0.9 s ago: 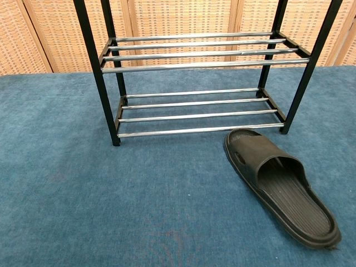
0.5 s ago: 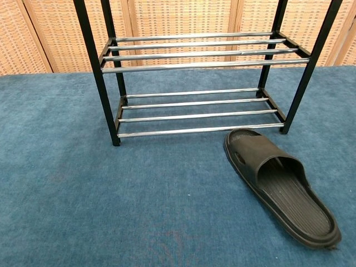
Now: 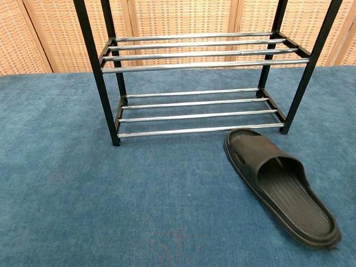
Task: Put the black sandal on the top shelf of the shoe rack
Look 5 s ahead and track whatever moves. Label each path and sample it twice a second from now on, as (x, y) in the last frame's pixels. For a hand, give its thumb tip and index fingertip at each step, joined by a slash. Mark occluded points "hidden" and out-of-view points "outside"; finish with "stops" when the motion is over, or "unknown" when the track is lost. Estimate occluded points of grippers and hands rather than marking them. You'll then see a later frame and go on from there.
black sandal: (280, 187) (280, 187) (271, 193) (266, 194) (266, 194) (266, 194) (266, 194) (278, 194) (308, 172) (297, 118) (272, 78)
five-fingered robot hand: outside (355, 236)/(353, 212) (344, 225)/(306, 234) (345, 258)/(249, 191) (324, 249)/(230, 206) (303, 237)/(220, 204) (298, 243)/(216, 212) (292, 240)/(235, 215) (335, 226)/(267, 203) (329, 176)/(258, 166) (305, 132)/(237, 133)

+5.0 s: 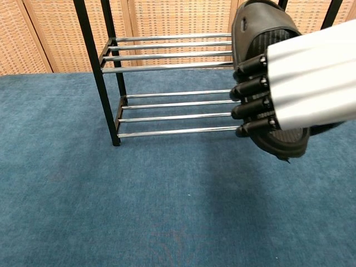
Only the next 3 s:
black sandal: (272, 78) (239, 49) (234, 37) (231, 35) (227, 37) stops
five-fingered robot hand: (305, 132)/(237, 133) (268, 92)/(206, 96) (254, 70)/(199, 68) (257, 53)/(200, 54) (268, 47)/(205, 45) (323, 48)/(259, 40) outside

